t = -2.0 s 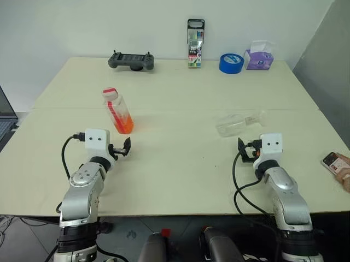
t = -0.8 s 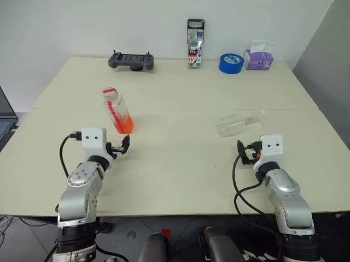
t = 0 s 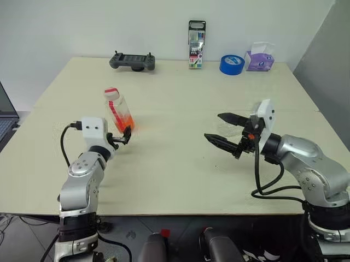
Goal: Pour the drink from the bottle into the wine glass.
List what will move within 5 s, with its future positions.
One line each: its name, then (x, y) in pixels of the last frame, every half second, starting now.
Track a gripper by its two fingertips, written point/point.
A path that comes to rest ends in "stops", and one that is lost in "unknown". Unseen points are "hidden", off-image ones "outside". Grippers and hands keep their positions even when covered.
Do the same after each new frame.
clear bottle with red stripe: (119, 112) (119, 112) (119, 112) (119, 112) (120, 111) (120, 111) (121, 112) (139, 117) (182, 130) (185, 126) (184, 127)
white bottle cap with red stripe: (110, 94) (110, 94) (110, 94) (111, 94) (113, 93) (113, 93) (113, 93) (134, 98) (182, 109) (186, 105) (184, 106)
left gripper: (130, 125)/(100, 123) (130, 114)/(99, 112) (131, 104)/(100, 102) (129, 104)/(104, 102) (126, 103)/(107, 102) (126, 103)/(107, 102) (127, 103)/(108, 102) (146, 110)/(130, 106) (192, 127)/(183, 114) (195, 124)/(186, 111) (195, 124)/(185, 111)
right gripper: (204, 134)/(217, 115) (205, 129)/(219, 111) (205, 127)/(220, 109) (205, 126)/(221, 108) (206, 126)/(221, 108) (206, 126)/(221, 108) (205, 125)/(221, 108) (197, 118)/(214, 101) (178, 105)/(196, 90) (168, 110)/(185, 94) (174, 104)/(184, 96)

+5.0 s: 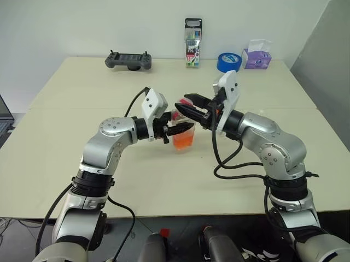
clear bottle with red stripe: (184, 127) (189, 137) (191, 128) (195, 129) (195, 127) (194, 135) (191, 130) (191, 130) (193, 131) stops
white bottle cap with red stripe: (184, 106) (191, 113) (191, 106) (196, 108) (196, 106) (197, 114) (192, 108) (193, 108) (195, 110) stops
left gripper: (195, 124)/(185, 111) (200, 137)/(193, 122) (202, 127)/(193, 114) (206, 128)/(197, 115) (206, 126)/(197, 113) (205, 136)/(198, 122) (202, 130)/(195, 116) (203, 129)/(195, 116) (204, 131)/(197, 118) stops
right gripper: (174, 104)/(184, 96) (188, 120)/(188, 103) (202, 124)/(213, 102) (186, 107)/(205, 92) (186, 107)/(199, 97) (191, 121)/(193, 106) (199, 128)/(207, 105) (191, 121)/(203, 99) (191, 119)/(199, 100) (190, 116)/(194, 101) (189, 114)/(196, 98)

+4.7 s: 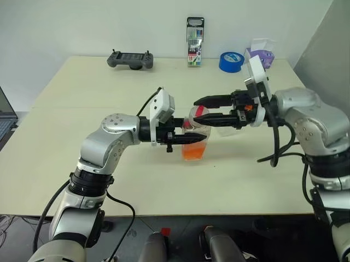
clear bottle with red stripe: (196, 135) (195, 130) (194, 126) (194, 126) (194, 127) (193, 126) (192, 124) (194, 127) stops
white bottle cap with red stripe: (199, 115) (197, 108) (196, 102) (196, 103) (195, 104) (195, 102) (195, 99) (216, 91) (248, 142) (247, 146) (248, 147)
left gripper: (207, 136)/(200, 122) (206, 130)/(198, 117) (205, 125)/(196, 112) (206, 125)/(197, 112) (205, 126)/(196, 113) (204, 125)/(196, 112) (203, 123)/(195, 110) (205, 127)/(197, 114) stops
right gripper: (193, 119)/(194, 103) (186, 111)/(197, 94) (182, 104)/(201, 86) (191, 109)/(209, 89) (190, 115)/(206, 94) (186, 109)/(201, 92) (184, 100)/(196, 90) (206, 94)/(220, 83) (238, 140)/(256, 137) (232, 145)/(257, 139) (231, 145)/(258, 139)

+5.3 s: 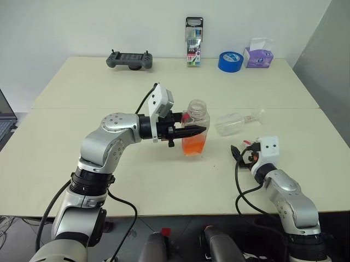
clear bottle with red stripe: (195, 128) (195, 128) (190, 123) (151, 96) (128, 98) (126, 107) (126, 108) (125, 109) (124, 110) (122, 111) (121, 111)
left gripper: (207, 128)/(198, 115) (207, 128)/(198, 115) (201, 122)/(192, 110) (161, 90)/(143, 85) (135, 89)/(116, 88) (133, 101)/(112, 100) (137, 111)/(111, 109) (144, 128)/(117, 122) (164, 144)/(146, 128) (182, 148)/(169, 129) (186, 148)/(173, 129)
right gripper: (231, 145)/(258, 139) (238, 144)/(264, 139) (235, 138)/(256, 130) (211, 128)/(224, 105) (200, 127)/(211, 102) (198, 127)/(209, 103) (199, 129)/(211, 107) (206, 134)/(220, 113) (230, 133)/(244, 114) (248, 130)/(252, 111) (249, 126)/(250, 107)

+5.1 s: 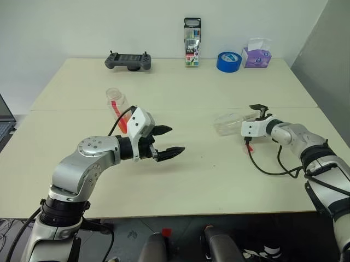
clear bottle with red stripe: (121, 111) (121, 111) (112, 114) (114, 113) (116, 112) (116, 112) (116, 112) (119, 112) (121, 111) stops
white bottle cap with red stripe: (249, 148) (249, 148) (241, 145) (242, 145) (244, 146) (244, 146) (244, 146) hidden hidden hidden hidden
clear wine glass: (240, 123) (238, 122) (218, 92) (186, 94) (166, 107) (169, 106) (169, 107) (172, 107) (175, 107) stops
left gripper: (185, 147)/(172, 129) (185, 147)/(172, 128) (166, 151)/(150, 134) (146, 160)/(127, 147) (137, 161)/(115, 150) (137, 158)/(114, 146) (131, 151)/(108, 142) (130, 138)/(104, 133) (128, 125)/(99, 123) (128, 118)/(100, 118) (130, 114)/(107, 114)
right gripper: (248, 125)/(249, 106) (248, 121)/(248, 115) (226, 100)/(229, 97) (189, 110)/(194, 107) (167, 124)/(173, 120) (165, 128)/(178, 121) (167, 136)/(183, 125) (178, 142)/(191, 125) (189, 147)/(199, 125) (193, 147)/(203, 123) (194, 143)/(206, 119)

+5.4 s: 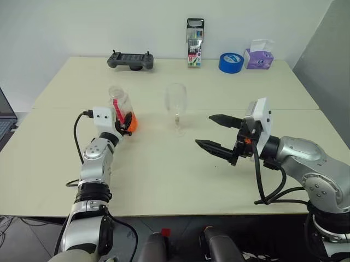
clear bottle with red stripe: (123, 110) (145, 80) (144, 77) (148, 73) (148, 69) (146, 67) (148, 64) (146, 63) (145, 61) stops
left gripper: (131, 111)/(112, 110) (153, 85)/(136, 76) (145, 86)/(133, 67) (145, 82)/(140, 61) (144, 78)/(142, 57) (143, 76)/(141, 55) (144, 73)/(143, 51) (142, 71)/(143, 50) (141, 69)/(142, 48) (143, 68)/(143, 47) (144, 68)/(143, 46)
right gripper: (195, 140)/(208, 117) (199, 112)/(217, 94) (196, 109)/(214, 91) (194, 110)/(213, 91) (194, 110)/(213, 91) (193, 111)/(212, 93) stops

